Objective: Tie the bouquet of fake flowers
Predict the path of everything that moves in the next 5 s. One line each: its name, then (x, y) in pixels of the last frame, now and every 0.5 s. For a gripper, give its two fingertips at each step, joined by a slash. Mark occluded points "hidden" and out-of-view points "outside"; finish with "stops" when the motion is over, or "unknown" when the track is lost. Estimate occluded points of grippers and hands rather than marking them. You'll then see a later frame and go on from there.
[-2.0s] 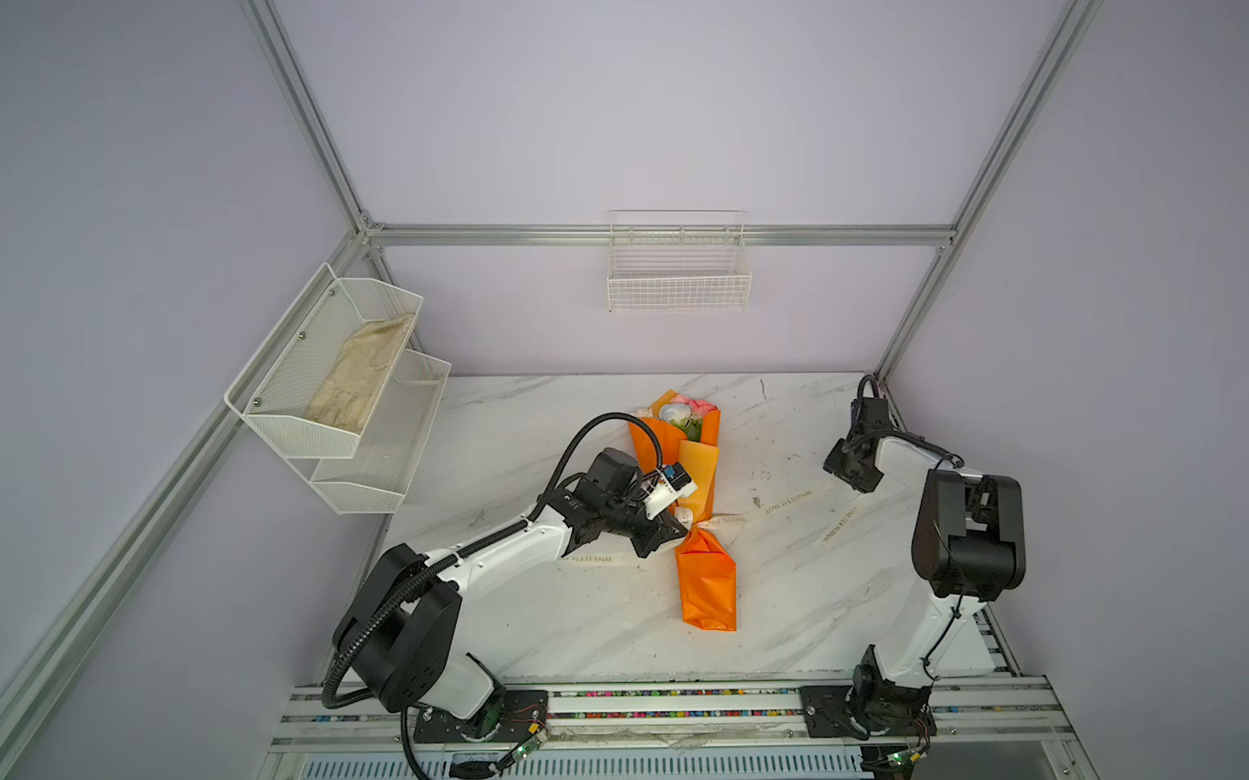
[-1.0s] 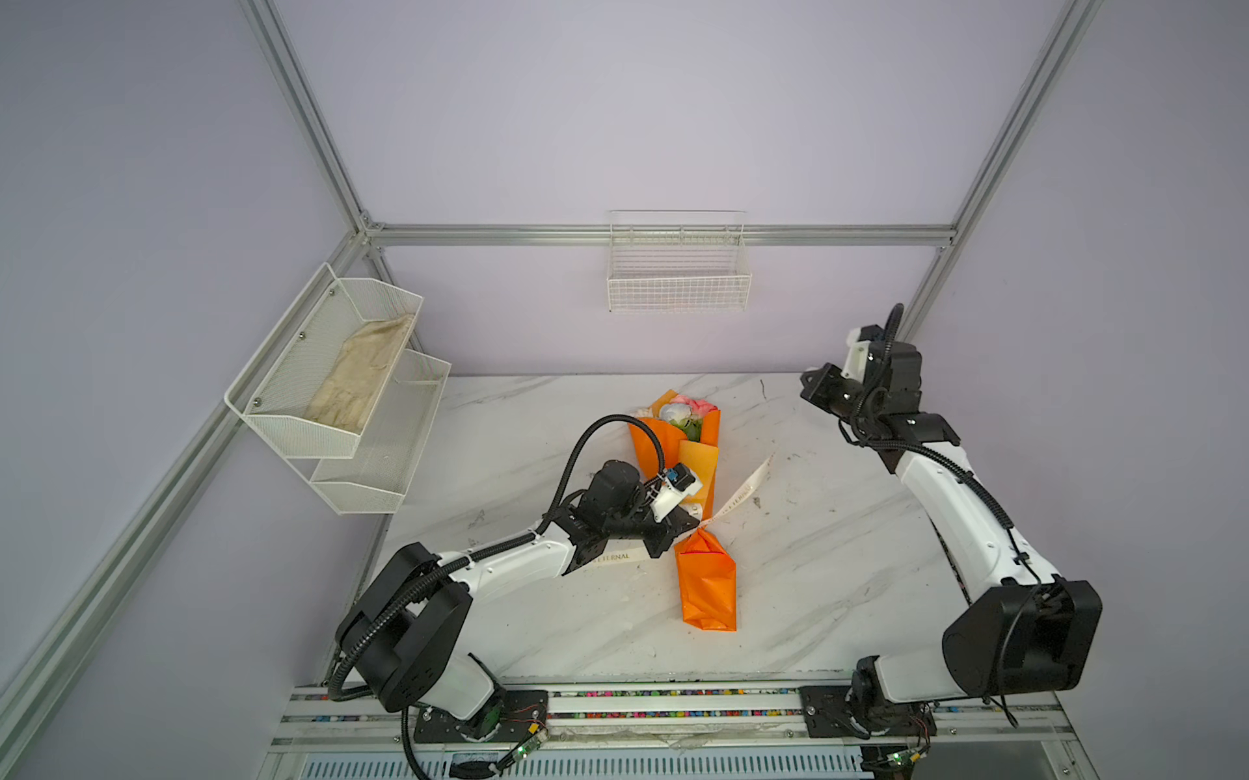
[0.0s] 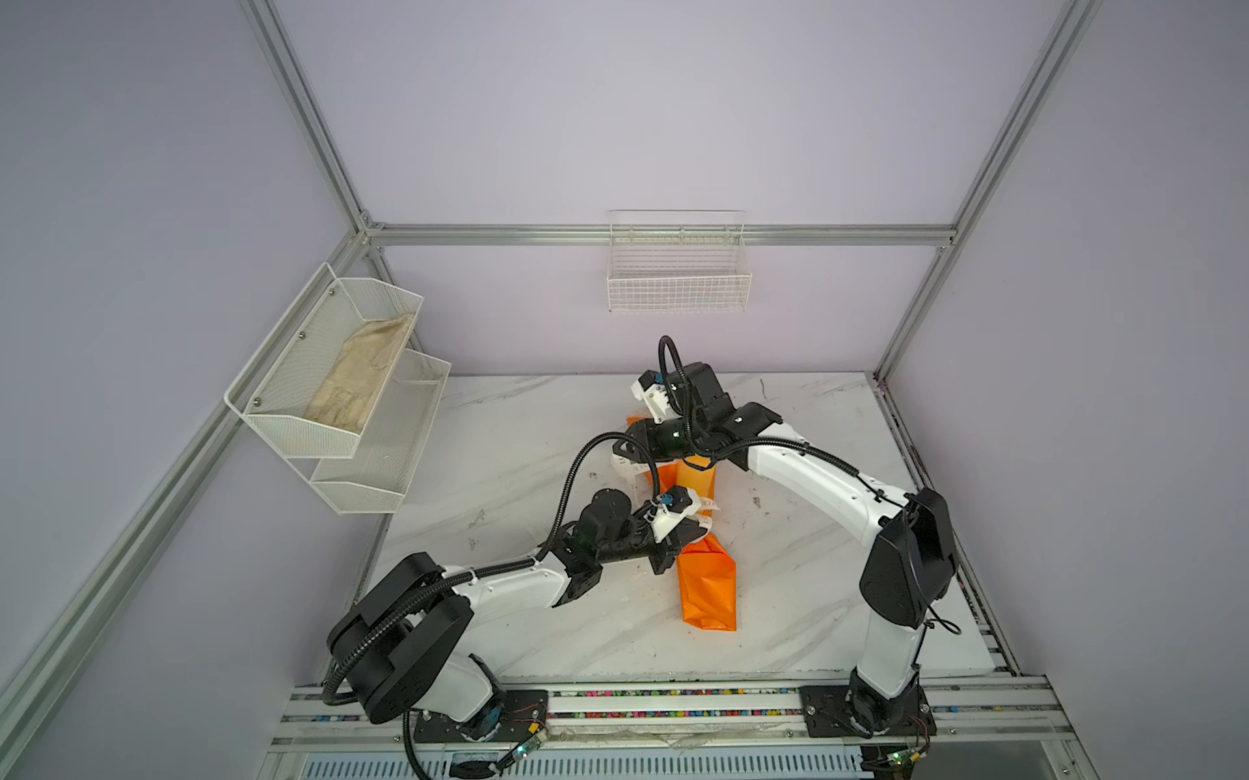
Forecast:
cream ribbon: (663, 507) (652, 511) (652, 511) (652, 511) (651, 511) (647, 518) (646, 523) (646, 523) (651, 524) (672, 532) (711, 550)
robot's left gripper: (705, 528)/(706, 532) (700, 535)/(702, 538) (699, 536)/(701, 540) (699, 536)/(701, 540) (696, 538)/(699, 544) (633, 493)/(662, 508) (574, 502)/(603, 498) (578, 494)/(590, 492) (610, 464)/(611, 464) (695, 526)/(695, 527) (741, 584)/(741, 585)
robot's right gripper: (614, 449)/(626, 449) (710, 460)/(726, 464) (696, 505)/(709, 512) (690, 514)/(704, 521) (693, 516)/(694, 517) (695, 512)/(695, 512) (696, 511)/(696, 511) (696, 511)/(696, 511) (696, 508)/(697, 508) (696, 500)/(697, 500) (695, 495)/(695, 496)

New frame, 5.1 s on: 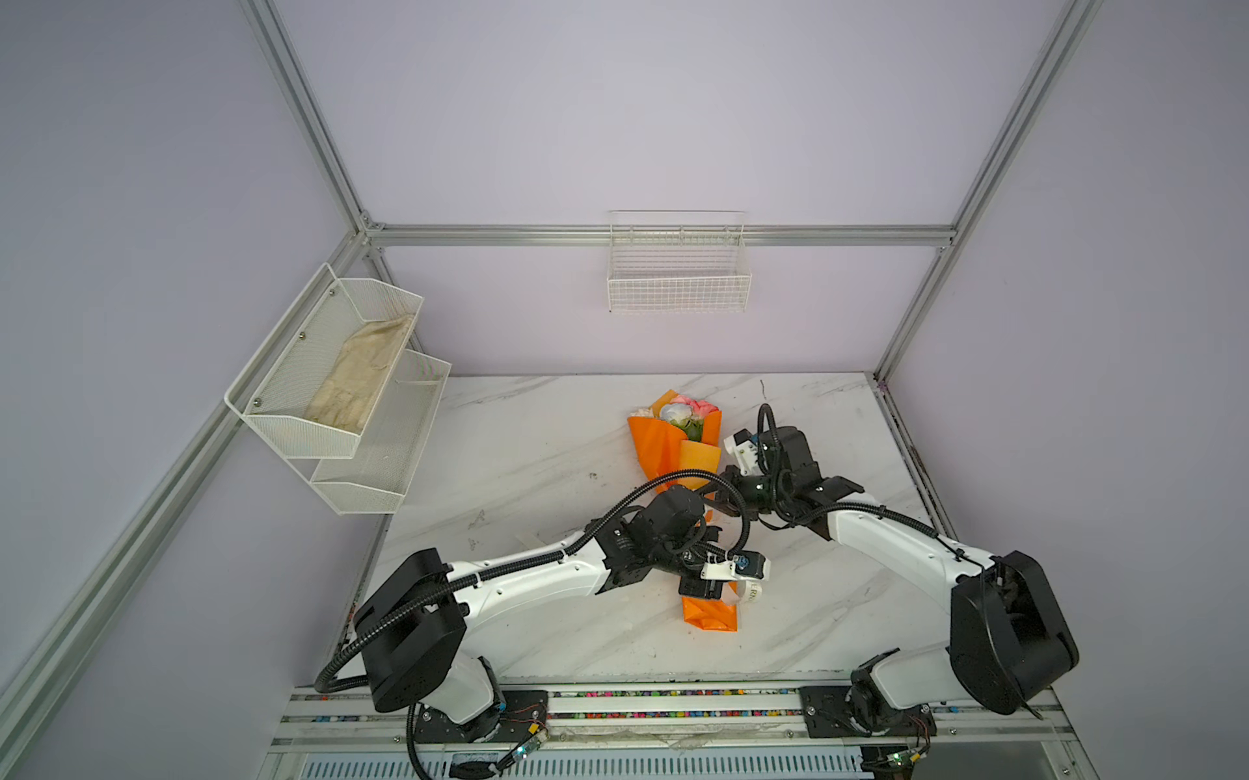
robot's left gripper: (749, 576)/(749, 577) (761, 543)/(761, 548) (782, 523)/(782, 527) (777, 527)/(777, 531) (769, 524)/(769, 528) (761, 514)/(762, 518) (769, 556)/(770, 562) (755, 535)/(763, 569) (694, 499)/(712, 527) (690, 509)/(707, 530) (702, 513)/(703, 513)

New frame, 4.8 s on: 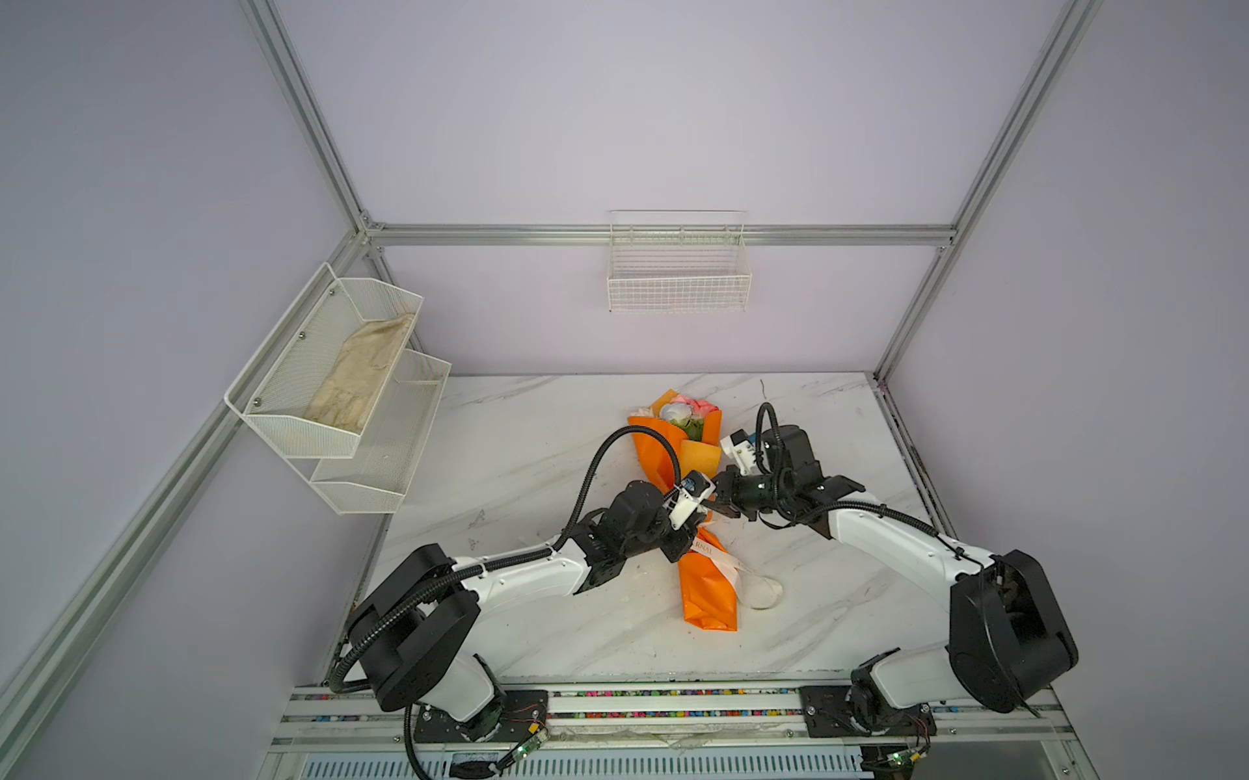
cream ribbon: (732, 565) (730, 562) (728, 560) (736, 534) (741, 511) (725, 518) (695, 524) (689, 523) stops
robot's left gripper: (702, 513)/(705, 517) (702, 507)/(702, 507) (702, 507)/(703, 507) (702, 507)/(702, 508) (699, 511)/(700, 511) (690, 524)/(691, 524) (678, 520)/(679, 521) (671, 525)/(672, 526) (650, 532)/(669, 539) (623, 513)/(651, 525) (640, 497)/(666, 517)
robot's right gripper: (690, 496)/(693, 498) (736, 507)/(753, 518) (771, 589)/(792, 603) (788, 566)/(789, 566) (796, 481)/(800, 482) (741, 494)/(756, 495) (702, 518)/(716, 517) (703, 511)/(711, 509) (712, 494)/(713, 494) (698, 505)/(710, 496) (697, 511)/(709, 499)

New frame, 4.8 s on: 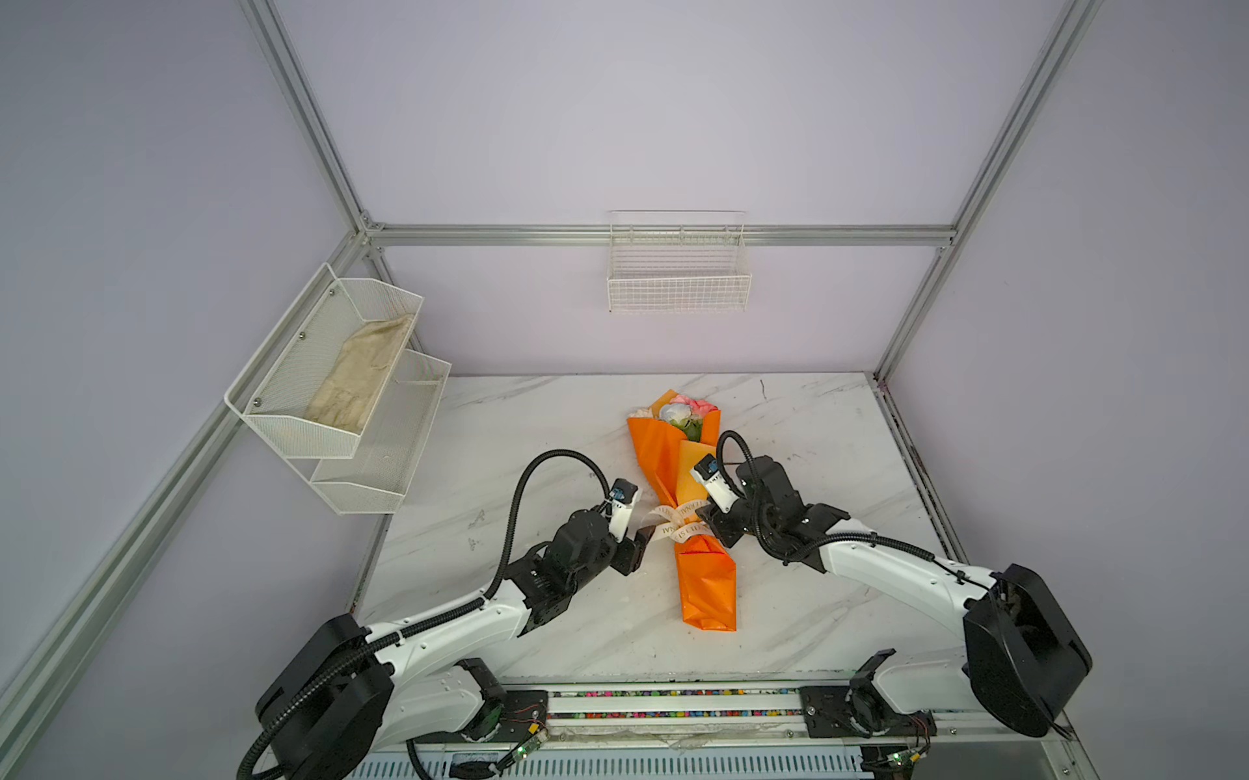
robot's left gripper: (627, 511)/(654, 528) (662, 491)/(683, 513) (676, 490)/(694, 514) (694, 495)/(705, 520) (705, 508)/(705, 509) (708, 501)/(708, 502) (705, 506)/(705, 507) (704, 508)/(704, 509) (702, 512)/(702, 514) (699, 516)/(700, 518) (694, 516)/(700, 527)
robot's right gripper: (696, 513)/(707, 501) (702, 507)/(704, 505) (706, 503)/(707, 503) (708, 506)/(709, 505) (709, 507)/(712, 504) (708, 500)/(720, 503) (708, 509)/(716, 528) (712, 500)/(714, 523) (700, 501)/(702, 525) (696, 506)/(697, 511) (708, 521)/(708, 523)

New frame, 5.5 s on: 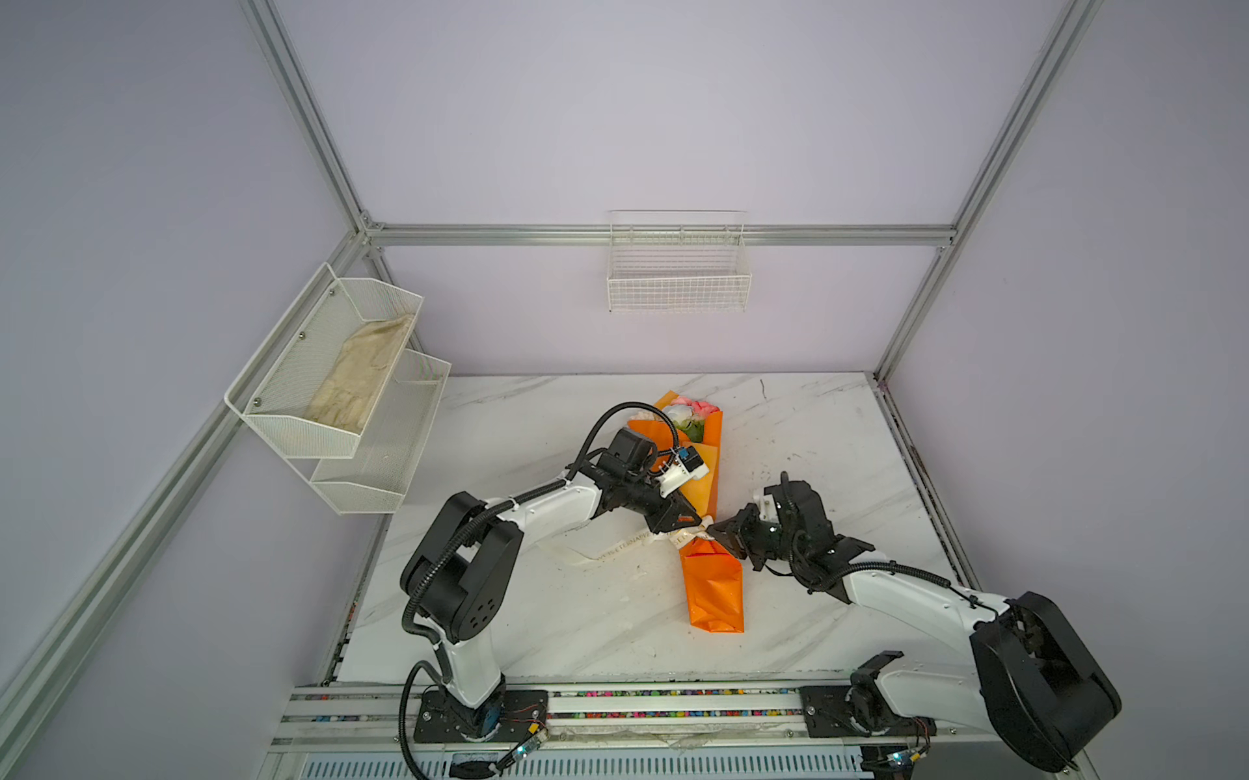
robot's right gripper: (708, 530)/(708, 532) (709, 531)/(710, 533) (710, 530)/(711, 532) (711, 530)/(713, 532) (712, 533)/(713, 535) (719, 518)/(731, 525) (710, 500)/(719, 496) (715, 516)/(722, 506) (705, 520)/(712, 507) (705, 527)/(711, 513) (705, 526)/(708, 518)

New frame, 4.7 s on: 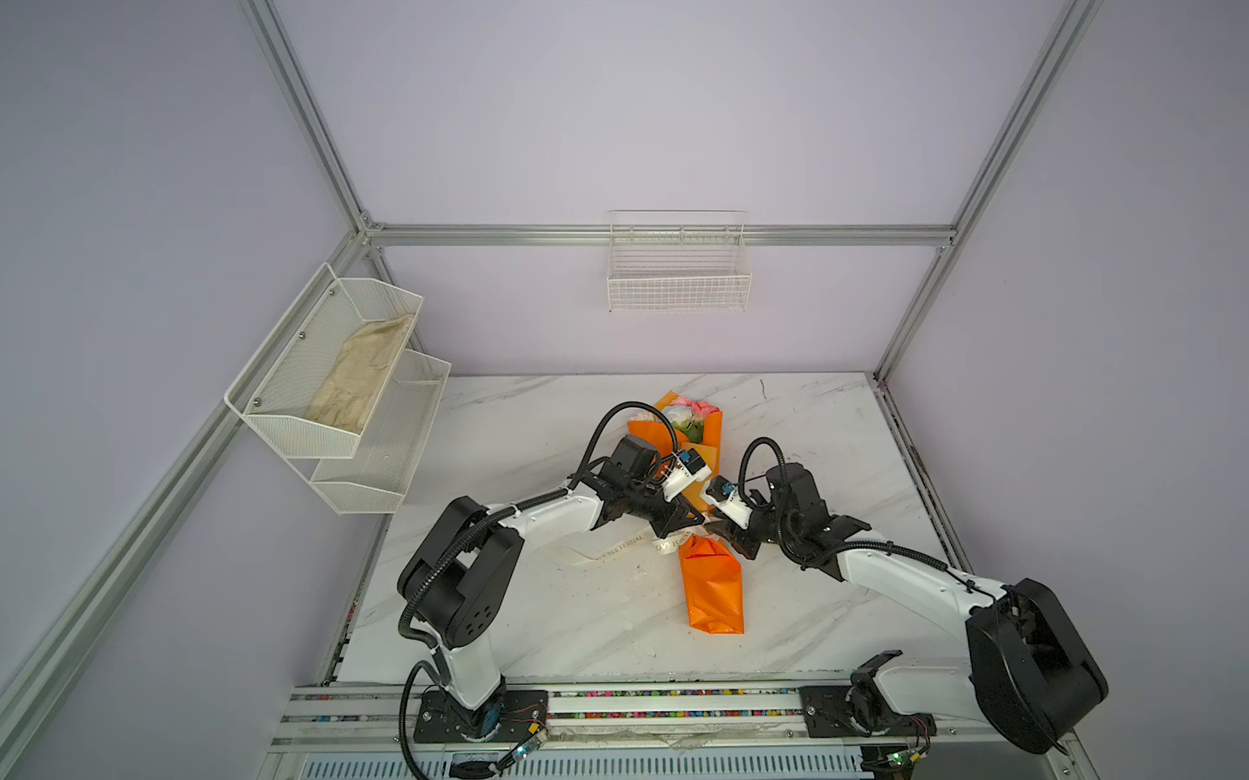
robot's left gripper: (703, 519)/(703, 520) (704, 519)/(704, 519) (696, 516)/(704, 525) (685, 519)/(696, 536) (677, 551)/(689, 566) (678, 555)/(685, 566) (685, 554)/(688, 558) (684, 534)/(687, 538) (677, 534)/(678, 535) (663, 543)/(663, 543) (648, 548)/(649, 549)
robot's right gripper: (705, 527)/(710, 515) (706, 526)/(709, 519) (713, 515)/(713, 514) (713, 515)/(713, 514) (713, 516)/(713, 516) (713, 516)/(713, 515) (712, 517)/(713, 516) (708, 497)/(709, 496) (715, 513)/(716, 513) (742, 522)/(743, 522) (753, 531)/(754, 531)

